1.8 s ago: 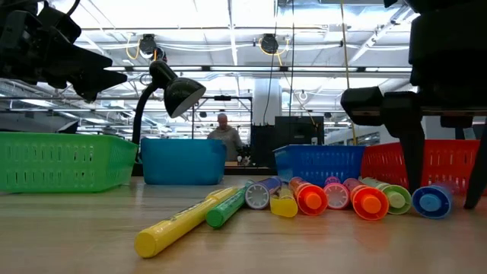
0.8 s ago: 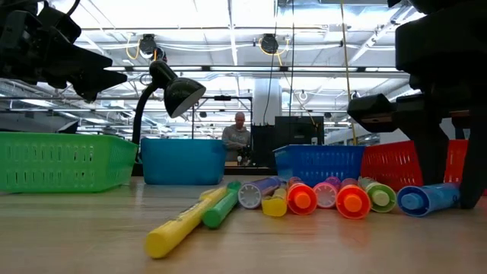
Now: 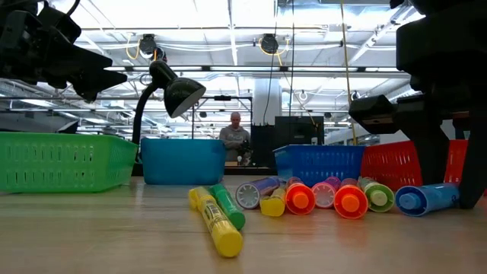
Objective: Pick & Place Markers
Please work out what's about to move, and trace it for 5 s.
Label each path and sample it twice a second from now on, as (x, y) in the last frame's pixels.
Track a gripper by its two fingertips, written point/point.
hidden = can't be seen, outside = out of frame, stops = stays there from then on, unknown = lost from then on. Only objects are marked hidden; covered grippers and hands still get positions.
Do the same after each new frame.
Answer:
blue marker: (441, 196) (440, 190) (419, 132) (379, 116) (340, 101) (313, 84) (307, 79) (315, 103) (317, 108) (319, 113) (315, 101)
robot's right gripper: (455, 203)/(437, 200) (450, 180)/(433, 179) (428, 132)/(412, 131) (383, 106)/(371, 107) (353, 109)/(344, 110) (321, 66)/(317, 67) (312, 81)/(313, 83) (320, 107)/(322, 108) (320, 108)/(321, 110) (321, 111)/(323, 114) (322, 98)/(324, 100)

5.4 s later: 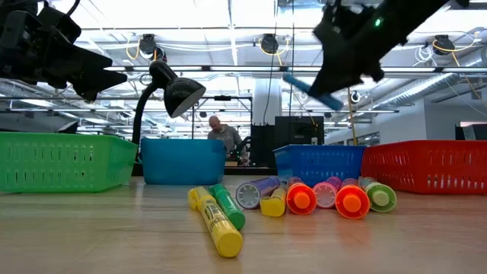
blue marker: (313, 92) (314, 138) (317, 142) hidden hidden hidden hidden hidden hidden hidden hidden
robot's right gripper: (315, 94)/(318, 94) (315, 134)/(317, 134) (318, 139)/(321, 139) (316, 138)/(321, 139) (306, 131)/(310, 132) (291, 95)/(289, 100) (330, 77)/(316, 83) (382, 59)/(356, 66) (406, 109)/(378, 108) (384, 127)/(362, 122) (394, 182)/(370, 175)

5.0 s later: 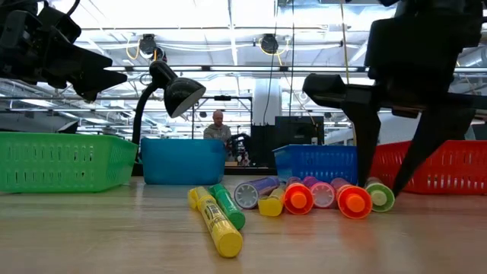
light green marker: (377, 193) (387, 194) (386, 193) (384, 193) (384, 193) (384, 193) (384, 193) (375, 149) (361, 78) (334, 77) (303, 96)
robot's right gripper: (394, 182)/(370, 175) (403, 195)/(381, 189) (399, 196)/(385, 192) (399, 197)/(386, 193) (399, 197)/(386, 193) (399, 197)/(386, 193) (399, 197)/(386, 193) (388, 146)/(375, 144) (377, 77)/(366, 77) (342, 79)/(338, 82) (306, 93)/(306, 94)

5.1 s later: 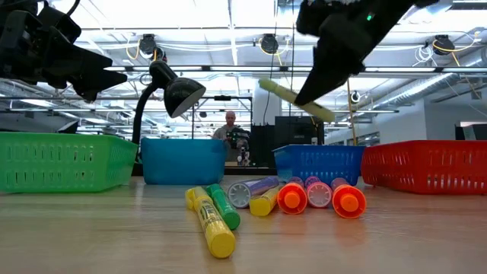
light green marker: (297, 100) (313, 128) (306, 121) (309, 126) (311, 129) (314, 135) (307, 154) hidden hidden hidden hidden
robot's right gripper: (303, 100)/(303, 101) (314, 123)/(317, 123) (308, 118)/(311, 118) (311, 125)/(313, 125) (312, 127)/(315, 127) (316, 132)/(319, 132) (315, 132)/(319, 132) (313, 132)/(320, 132) (302, 119)/(303, 118) (309, 79)/(295, 83) (405, 30)/(358, 42)

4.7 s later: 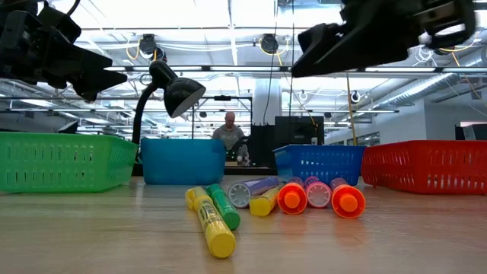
orange marker: (346, 196) (346, 196) (346, 196) (346, 196) (354, 196) (359, 196) (354, 196) (357, 196) stops
robot's right gripper: (326, 64)/(305, 69) (423, 8)/(369, 24) (359, 68)/(327, 66) (371, 170)/(336, 160) (390, 192)/(351, 183) (384, 193)/(345, 184) (394, 204)/(357, 197) (389, 201)/(363, 196) (385, 200)/(367, 198) stops

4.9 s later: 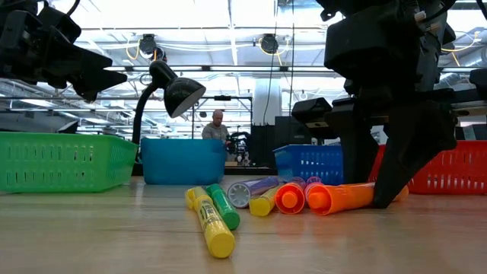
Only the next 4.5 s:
orange marker: (358, 196) (358, 196) (358, 196) (358, 196) (358, 196) (358, 196) (359, 195) (360, 193) (357, 170) (352, 143)
robot's right gripper: (384, 200)/(368, 198) (384, 200)/(368, 198) (384, 200)/(367, 198) (384, 200)/(367, 198) (384, 200)/(367, 198) (383, 200)/(367, 198) (379, 196)/(363, 193) (377, 187)/(362, 185) (372, 170)/(358, 168) (370, 158)/(356, 157)

